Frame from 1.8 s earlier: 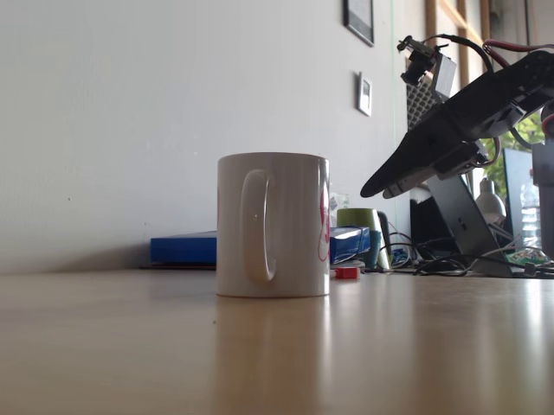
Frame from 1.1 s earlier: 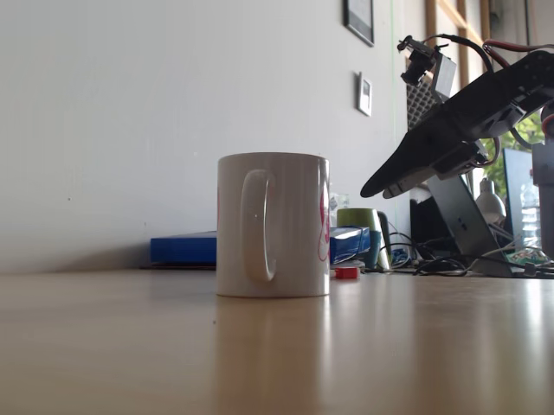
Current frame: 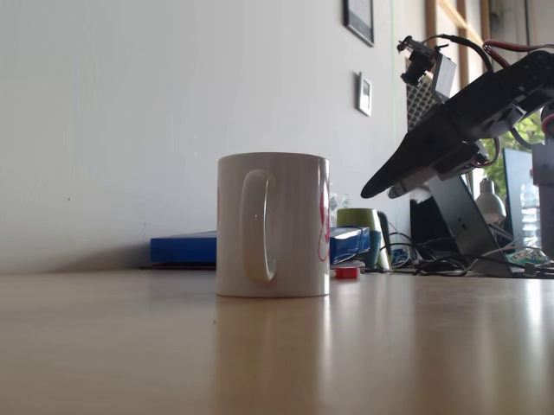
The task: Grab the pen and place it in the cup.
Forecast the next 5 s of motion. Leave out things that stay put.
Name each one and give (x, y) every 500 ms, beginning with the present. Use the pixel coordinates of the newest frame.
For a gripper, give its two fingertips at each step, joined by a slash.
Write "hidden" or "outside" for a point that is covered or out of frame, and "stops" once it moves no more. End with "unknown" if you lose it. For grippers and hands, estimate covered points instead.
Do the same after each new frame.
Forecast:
gripper: (350, 180)/(381, 186) (354, 183)/(391, 190) (316, 184)/(351, 189) (269, 182)/(302, 177) (275, 186)/(319, 192) (264, 223)/(321, 247) (245, 222)/(293, 248) (240, 226)/(285, 253) (275, 220)/(319, 244) (290, 237)/(339, 255) (282, 244)/(335, 260)

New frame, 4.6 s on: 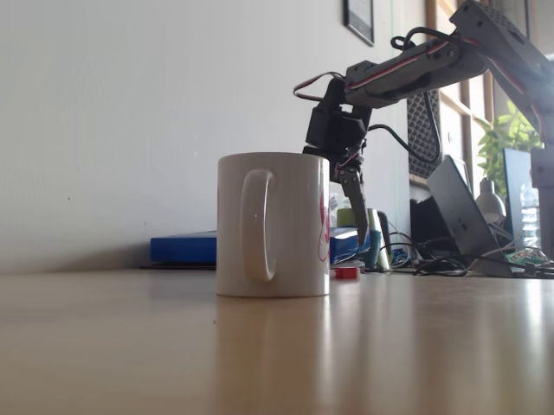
white marker pen with red cap: (315, 274) (315, 274) (315, 274) (315, 274) (315, 274) hidden hidden hidden (216, 175) (234, 91) (264, 74)
gripper: (292, 239)/(342, 256) (284, 246)/(337, 262) (282, 275)/(339, 287) (274, 283)/(331, 295) (271, 283)/(313, 293) (271, 283)/(278, 284) (266, 278)/(273, 280) (230, 191)/(236, 194) (233, 134)/(239, 137) (254, 50)/(259, 54) (281, 10)/(286, 14)

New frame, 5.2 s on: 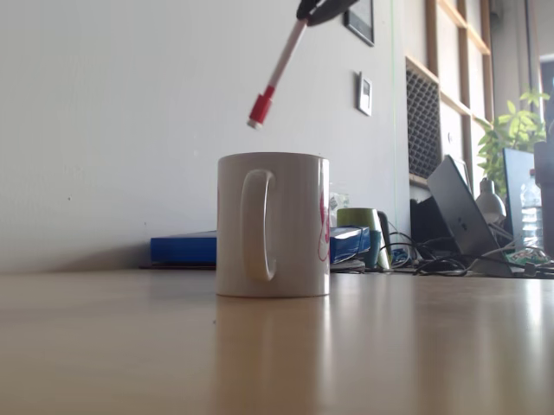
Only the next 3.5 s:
white marker pen with red cap: (278, 73) (287, 79) (302, 50) (327, 79) (322, 94) hidden hidden hidden
gripper: (293, 32)/(297, 36) (296, 30)/(301, 33) outside/(317, 1) (323, 24)/(326, 29) (311, 36)/(314, 41) (298, 75)/(309, 89) (299, 75)/(315, 95) (296, 74)/(313, 94)

